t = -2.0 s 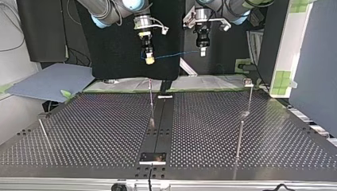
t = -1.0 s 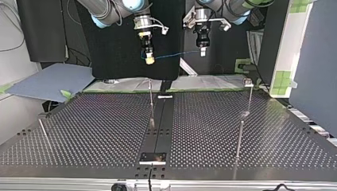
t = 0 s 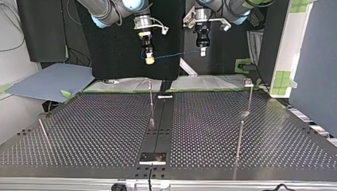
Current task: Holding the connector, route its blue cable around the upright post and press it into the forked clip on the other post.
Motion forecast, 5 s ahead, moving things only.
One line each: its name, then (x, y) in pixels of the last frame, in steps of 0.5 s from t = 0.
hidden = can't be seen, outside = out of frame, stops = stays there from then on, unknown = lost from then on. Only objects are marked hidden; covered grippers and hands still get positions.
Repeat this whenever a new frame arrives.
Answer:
blue cable with connector: (176, 54) (176, 54) (176, 54) (180, 51) (181, 50) (182, 55) (186, 68) (193, 84) (197, 96) (202, 108) (206, 120)
robot's left gripper: (203, 55) (203, 55) (203, 55) (205, 54) (206, 54) (209, 60) (218, 73) (232, 92) (251, 105) (261, 120) (270, 138)
robot's right gripper: (151, 61) (151, 61) (150, 61) (150, 56) (150, 54) (149, 59) (148, 73) (143, 89) (135, 102) (131, 113) (137, 117)

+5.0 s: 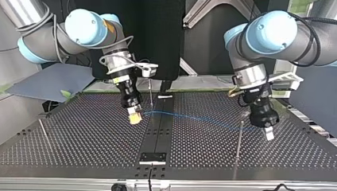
blue cable with connector: (206, 120) (211, 128) (212, 131) (211, 130) (209, 129) (207, 129) (209, 128) (213, 125) (214, 119) (214, 115) (213, 112)
robot's left gripper: (270, 138) (280, 154) (286, 157) (281, 151) (263, 147) (253, 145) (249, 141) (248, 140) (246, 136) stops
robot's right gripper: (137, 117) (141, 122) (143, 124) (140, 125) (140, 124) (142, 121) (152, 107) (160, 96) (164, 88) (165, 81) (165, 74)

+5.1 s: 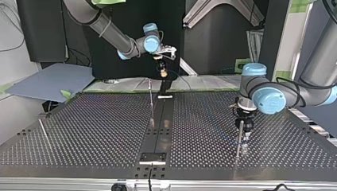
blue cable with connector: (213, 112) (211, 110) (207, 108) (205, 109) (203, 110) (202, 109) (201, 108) (199, 107) stops
robot's left gripper: (243, 135) (243, 135) (243, 135) (242, 134) (242, 134) (243, 133) (244, 131) (242, 130) (241, 128) (237, 120) (246, 106)
robot's right gripper: (164, 72) (159, 66) (154, 60) (152, 61) (145, 66) (139, 69) (132, 69) (125, 64) (125, 60) stops

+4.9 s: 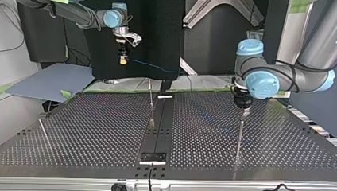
robot's left gripper: (243, 109) (259, 108) (277, 117) (291, 123) (273, 122) (249, 118) (251, 118) (251, 118) (257, 115) (253, 117) (232, 121)

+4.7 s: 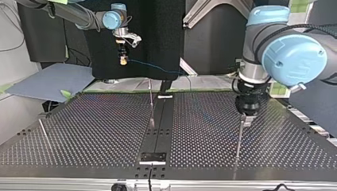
robot's left gripper: (245, 119) (223, 119) (205, 104) (209, 109) (210, 122) (214, 134) (218, 138) (219, 145) (217, 144) (207, 135) (203, 128)

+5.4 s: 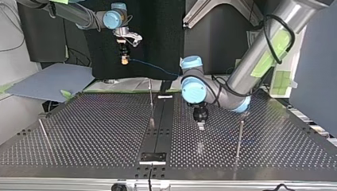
blue cable with connector: (194, 108) (191, 109) (191, 109) (192, 108) (196, 106) (198, 106) (200, 106) stops
robot's left gripper: (203, 125) (195, 114) (191, 101) (190, 95) (184, 86) (179, 81) (176, 77) (170, 74) (167, 74) (169, 79) (172, 81)
robot's right gripper: (126, 61) (126, 61) (126, 60) (126, 61) (126, 61) (129, 62) (130, 63) (130, 63) (129, 65) (130, 66) (132, 66)

